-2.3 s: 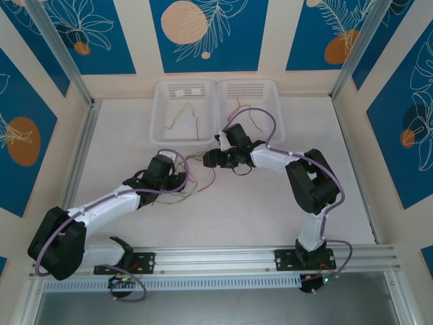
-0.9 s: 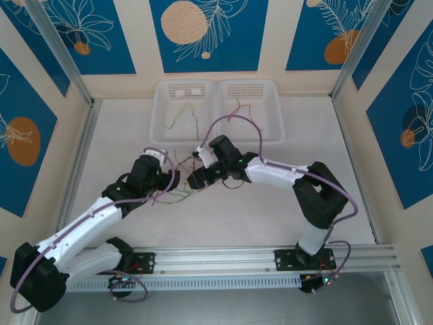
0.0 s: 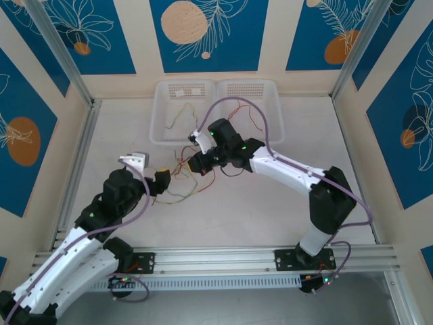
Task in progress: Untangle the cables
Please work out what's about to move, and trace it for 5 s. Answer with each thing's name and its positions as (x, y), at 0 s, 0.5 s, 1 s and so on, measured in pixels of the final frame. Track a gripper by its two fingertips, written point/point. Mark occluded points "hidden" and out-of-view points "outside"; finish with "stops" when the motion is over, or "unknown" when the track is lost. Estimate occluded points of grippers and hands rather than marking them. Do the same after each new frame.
kinked red cable: (183, 162) (187, 151) (188, 148) (184, 150) (181, 145) (177, 137) (179, 137) (179, 137) (164, 137) (142, 141) (139, 142)
short yellow-green cable: (183, 168) (190, 163) (193, 161) (192, 155) (186, 143) (174, 135) (179, 133) (180, 132) (194, 129) (234, 119) (280, 115)
robot's left gripper: (144, 165)/(166, 168) (159, 150)/(177, 162) (181, 152)/(192, 168) (189, 158)/(189, 158) (177, 145)/(177, 145) (178, 138)/(178, 138) (179, 137)/(179, 137) (181, 137)/(181, 137) (158, 134)/(158, 134) (134, 140)/(134, 140) (133, 140)/(133, 140)
robot's right gripper: (188, 166)/(188, 166) (199, 151)/(199, 151) (200, 154)/(200, 154) (197, 156)/(197, 156) (204, 153)/(213, 139) (181, 150)/(187, 145) (182, 152)/(185, 143) (184, 144)/(185, 143) (203, 136)/(203, 136) (254, 123)/(254, 123) (298, 123)/(298, 123)

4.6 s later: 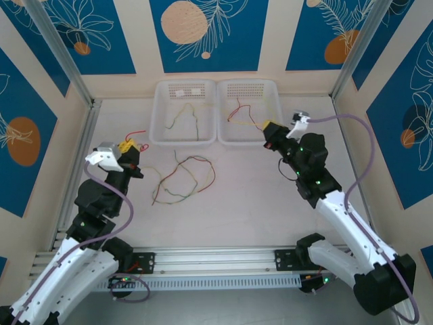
kinked red cable: (137, 142) (139, 142) (152, 144) (147, 147) (146, 150) (145, 152) (144, 153) (146, 153) (150, 154) (159, 149) (173, 141)
short yellow-green cable: (244, 117) (290, 114) (229, 110) (199, 96) (185, 106) (172, 116) (176, 118) (180, 121) (185, 125) stops
robot's left gripper: (132, 140)/(132, 140) (135, 140)/(135, 140) (150, 140)/(150, 140) (141, 145)/(141, 145) (141, 147)/(141, 147) (141, 148)/(141, 148) (141, 149)/(141, 149) (140, 149)/(140, 149) (144, 149)/(144, 149) (163, 146)/(163, 146) (179, 139)/(179, 139)
robot's right gripper: (266, 122)/(266, 122) (292, 122)/(292, 122) (240, 116)/(240, 116) (202, 94)/(202, 94) (178, 104)/(178, 104) (188, 123)/(188, 123) (190, 119)/(195, 114) (186, 105)/(196, 97) (189, 104)/(197, 97) (198, 133)/(207, 121) (183, 164)/(186, 148)

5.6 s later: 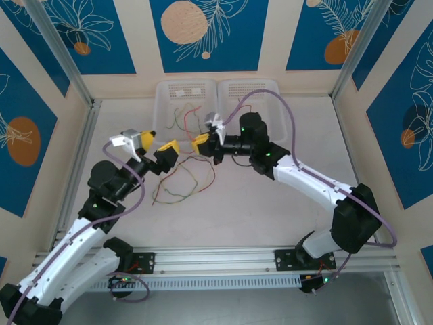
kinked red cable: (189, 131) (212, 130) (234, 130) (253, 130) stops
curved red cable: (187, 174) (187, 174) (187, 174) (187, 174) (187, 174) (187, 174) (187, 174) (190, 169) (191, 164) (191, 159) (195, 154)
long green cable: (181, 180) (181, 180) (181, 180) (181, 180) (181, 180) (181, 180) (181, 180) (182, 175) (185, 168) (188, 162) (191, 157)
long yellow cable: (178, 185) (178, 185) (178, 185) (178, 185) (178, 185) (178, 185) (178, 185) (180, 179) (183, 171) (186, 164) (190, 158)
robot's left gripper: (155, 132)/(175, 140) (168, 136)/(187, 147) (170, 142)/(189, 154) (164, 145)/(186, 155) (163, 164)/(177, 166) (181, 173)/(193, 175) (200, 178)/(210, 182) (204, 176)/(204, 176) (197, 164)/(197, 164) (197, 164)/(197, 164) (189, 161)/(189, 161)
robot's right gripper: (192, 143)/(192, 143) (255, 92)/(256, 92) (257, 108)/(258, 109) (247, 101)/(266, 103) (213, 163)/(227, 157) (216, 168)/(228, 166) (214, 173)/(219, 172) (215, 172)/(216, 172) (215, 160)/(226, 152) (192, 164)/(198, 153) (209, 151)/(209, 151)

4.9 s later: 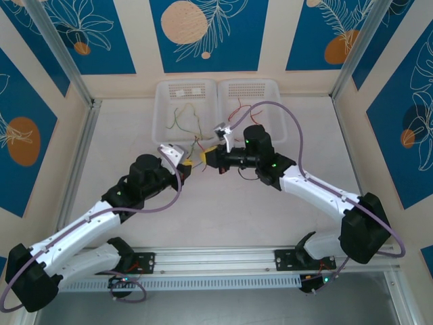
curved red cable: (191, 155) (205, 156) (215, 142) (232, 133) (255, 125) (261, 119) (260, 111) (264, 103) (262, 102) (252, 108) (243, 115)
long green cable: (190, 157) (197, 161) (190, 152) (176, 143) (155, 143) (149, 148) (152, 150) (153, 151) (154, 152) (156, 153) (158, 154)
long yellow cable: (189, 158) (197, 159) (192, 154) (178, 144) (155, 142) (149, 147) (152, 149) (153, 150) (155, 152) stops
robot's left gripper: (192, 163)/(192, 163) (185, 156)/(185, 156) (172, 154)/(172, 154) (142, 151)/(142, 151) (123, 153)/(123, 153) (124, 154)/(124, 154) (128, 157)/(128, 157) (130, 157)/(130, 157) (131, 159)/(131, 159) (133, 163)/(133, 163) (135, 161)/(135, 161)
robot's right gripper: (201, 154)/(201, 154) (225, 148)/(225, 148) (243, 144)/(243, 144) (265, 138)/(265, 138) (299, 136)/(299, 136) (283, 128)/(283, 128) (288, 109)/(288, 109) (286, 94)/(286, 94) (278, 92)/(278, 92) (256, 107)/(256, 107) (247, 110)/(259, 111)

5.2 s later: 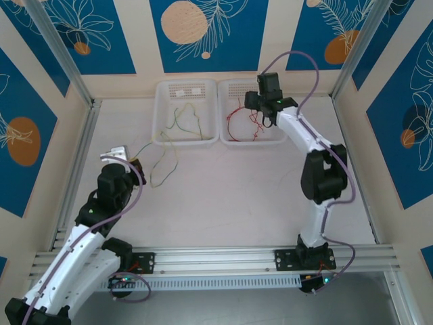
long green cable: (158, 154) (164, 130) (170, 105) (184, 66) (186, 80) (189, 100) (193, 114) (195, 118) (190, 120) stops
long yellow cable: (158, 154) (164, 128) (170, 102) (184, 63) (186, 78) (189, 97) (193, 111) (195, 115) (191, 117) (187, 119) (189, 120)
robot's left gripper: (135, 160)/(135, 160) (132, 149)/(132, 149) (138, 117)/(138, 117) (160, 80)/(160, 80) (171, 97)/(171, 97) (166, 105)/(166, 105) (173, 117)/(173, 117) (167, 122)/(174, 120) (165, 106)/(174, 105) (168, 100)/(193, 102) (165, 106)/(188, 109)
robot's right gripper: (250, 99)/(265, 99) (238, 120)/(255, 115) (256, 133)/(273, 129) (256, 150)/(272, 146) (256, 149)/(271, 145) (252, 149)/(268, 144) (226, 128)/(242, 123) (218, 132)/(233, 125) (222, 131)/(238, 124) (224, 129)/(240, 123) (229, 130)/(245, 124)

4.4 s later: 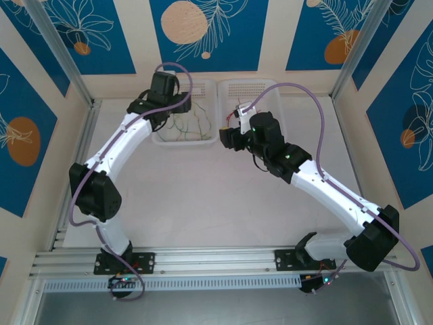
robot's left gripper: (164, 100)/(185, 99) (169, 104)/(192, 107) (162, 111)/(175, 112) (174, 110)/(174, 110) (172, 120)/(173, 120) (172, 127)/(173, 127) (169, 126)/(178, 126) (165, 107)/(180, 109) (157, 97)/(181, 100) (144, 107)/(171, 109) (122, 170)/(148, 171)
robot's right gripper: (223, 129)/(240, 123) (228, 130)/(244, 124) (231, 131)/(248, 125) (232, 131)/(249, 125) (233, 132)/(250, 126) (233, 132)/(250, 126) (233, 132)/(249, 126) (232, 131)/(249, 125) (233, 131)/(250, 125) (237, 133)/(262, 125) (283, 150)/(308, 153)

